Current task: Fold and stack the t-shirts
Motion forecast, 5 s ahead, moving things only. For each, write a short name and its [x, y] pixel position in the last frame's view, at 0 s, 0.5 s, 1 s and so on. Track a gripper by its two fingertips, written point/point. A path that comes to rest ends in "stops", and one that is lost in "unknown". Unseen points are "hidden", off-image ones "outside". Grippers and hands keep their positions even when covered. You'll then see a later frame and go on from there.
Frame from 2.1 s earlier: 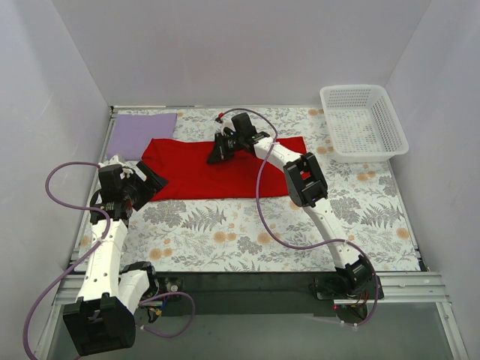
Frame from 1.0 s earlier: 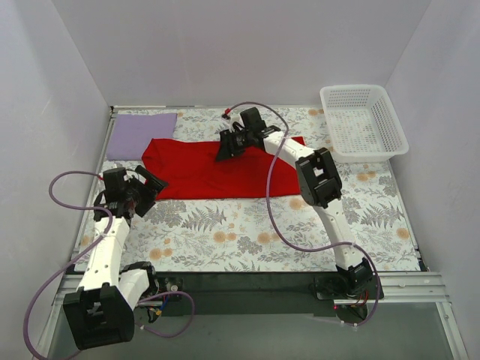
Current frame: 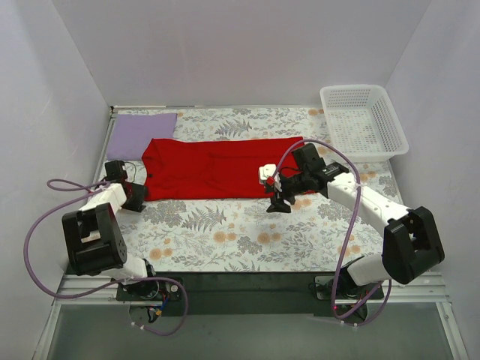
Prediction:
red t-shirt: [223, 169] [223, 169] [223, 169] [223, 169] [231, 180] [241, 193] [243, 196] [243, 196] [243, 196] [246, 195] [255, 191]
robot's left gripper: [145, 201]/[143, 194] [140, 191]/[140, 191] [139, 189]/[139, 189] [139, 190]/[139, 190] [143, 194]/[143, 194] [152, 203]/[152, 203] [151, 163]/[151, 147] [190, 153]/[193, 145] [185, 159]/[186, 157] [191, 155]/[192, 154] [214, 140]/[214, 140]
robot's right gripper: [266, 211]/[265, 193] [279, 218]/[276, 201] [289, 207]/[288, 191] [292, 197]/[292, 192] [303, 211]/[303, 211] [317, 231]/[317, 231] [304, 202]/[308, 182] [300, 193]/[306, 182] stops

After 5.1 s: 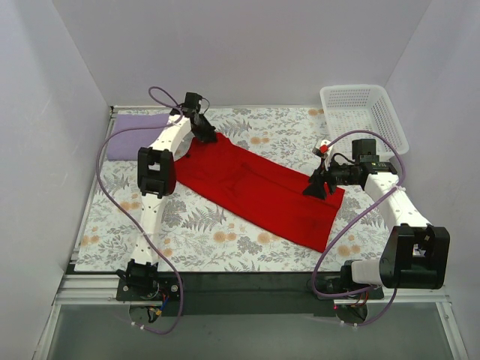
red t-shirt: [257, 191] [261, 188] [263, 188] [263, 188] [263, 188] [263, 188] [261, 184] [258, 177] [258, 177] [258, 177] [256, 180]
robot's left gripper: [218, 138]/[218, 137] [236, 131]/[236, 128] [193, 108]/[197, 89] [164, 188]/[164, 169] [184, 196]/[184, 185] [188, 174]/[188, 166] [189, 153]/[189, 153] [198, 132]/[201, 124] [173, 156]/[178, 141] [177, 201]/[180, 185] [178, 203]/[181, 188]
robot's right gripper: [303, 192]/[308, 180] [302, 192]/[308, 180] [302, 196]/[307, 185] [301, 198]/[306, 186] [301, 199]/[305, 187] [301, 199]/[305, 187] [301, 199]/[305, 187] [295, 203]/[299, 190] [268, 234]/[266, 217] [265, 250]/[265, 235] [261, 244]/[261, 244]

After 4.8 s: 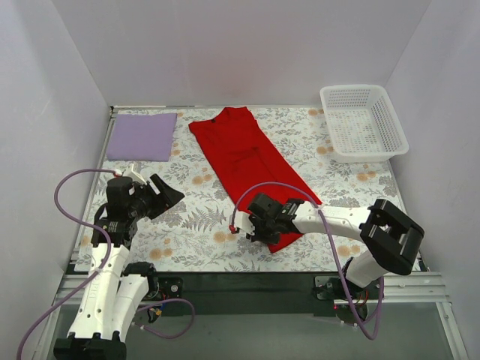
red t-shirt: [258, 177] [251, 187] stops
robot's left gripper: [177, 203]/[181, 187] [183, 205]/[187, 190] [197, 207]/[199, 192] [227, 239]/[235, 230] [251, 254]/[273, 260] [245, 270]/[267, 280] [241, 273]/[261, 286] [237, 268]/[254, 284] [236, 267]/[251, 282] [248, 259]/[260, 270] [256, 261]/[264, 268]
robot's right gripper: [264, 242]/[264, 239] [235, 251]/[234, 244] [291, 180]/[296, 169] [293, 207]/[297, 201] [302, 211]/[309, 184] [308, 246]/[304, 218] stops

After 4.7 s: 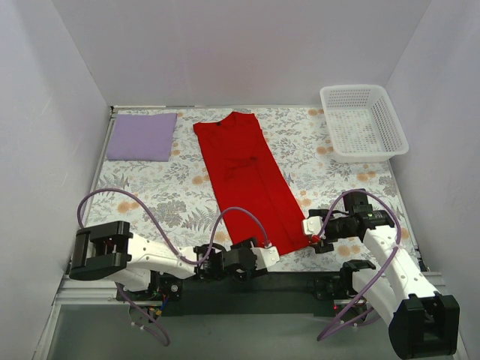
red t-shirt: [251, 187] [251, 187] [251, 187] [251, 187] [248, 182] [244, 171] [241, 164] [241, 162] stops
robot's left gripper: [249, 258]/[260, 268] [259, 262]/[265, 268] [261, 265]/[261, 265] [259, 265]/[259, 265] [258, 251]/[258, 251] [240, 207]/[240, 207] [234, 180]/[234, 180] [231, 174]/[231, 174] [230, 172]/[230, 172] [225, 166]/[230, 166] [217, 165]/[230, 173]
robot's right gripper: [309, 244]/[305, 221] [309, 244]/[306, 221] [310, 247]/[305, 228] [304, 241]/[303, 239] [299, 232]/[299, 232] [279, 189]/[279, 189] [269, 163]/[269, 163] [266, 156]/[266, 156] [264, 151]/[264, 151] [261, 147]/[266, 139] [282, 167]/[284, 146]

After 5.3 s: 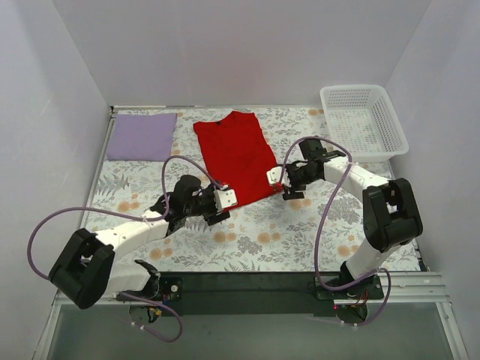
red t-shirt: [240, 160] [240, 159] [241, 161] [247, 181] [249, 195] [246, 178] [245, 175] [243, 172] [242, 171] [242, 171] [246, 169]
robot's left gripper: [224, 208]/[233, 218] [226, 211]/[233, 219] [228, 205]/[228, 205] [239, 241]/[239, 241] [239, 245]/[239, 246] [224, 175]/[224, 175] [218, 172]/[218, 172] [192, 138]/[209, 131] [204, 190]/[210, 179] [207, 192]/[212, 181] [209, 184]/[213, 171]
robot's right gripper: [283, 197]/[278, 179] [281, 191]/[277, 176] [278, 184]/[277, 182] [294, 216]/[294, 216] [291, 207]/[291, 207] [259, 143]/[259, 143] [254, 141]/[255, 140] [258, 138]/[273, 125] [258, 154]/[267, 145] [263, 147]/[263, 146] [268, 150]/[279, 142]

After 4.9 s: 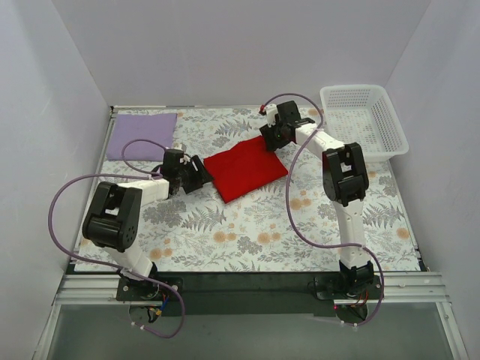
red t-shirt: [245, 169] [247, 167] [242, 167] [211, 158] [184, 143] [166, 133] [159, 129] [155, 127] [157, 130] stops
robot's left gripper: [208, 185]/[213, 173] [213, 169]/[216, 159] [209, 164]/[209, 164] [183, 141]/[183, 141] [170, 118]/[170, 118] [154, 106]/[154, 106] [147, 100]/[147, 100] [140, 98]/[140, 98] [117, 110]/[128, 100] [124, 116]/[133, 100] [133, 147]/[130, 132]
robot's right gripper: [267, 148]/[277, 142] [279, 162]/[289, 150] [300, 180]/[311, 168] [300, 185]/[310, 171] [300, 187]/[309, 175] [300, 188]/[308, 176] [300, 189]/[308, 177] [299, 190]/[307, 178] [301, 189]/[310, 178] [306, 188]/[314, 177] [309, 188]/[318, 177]

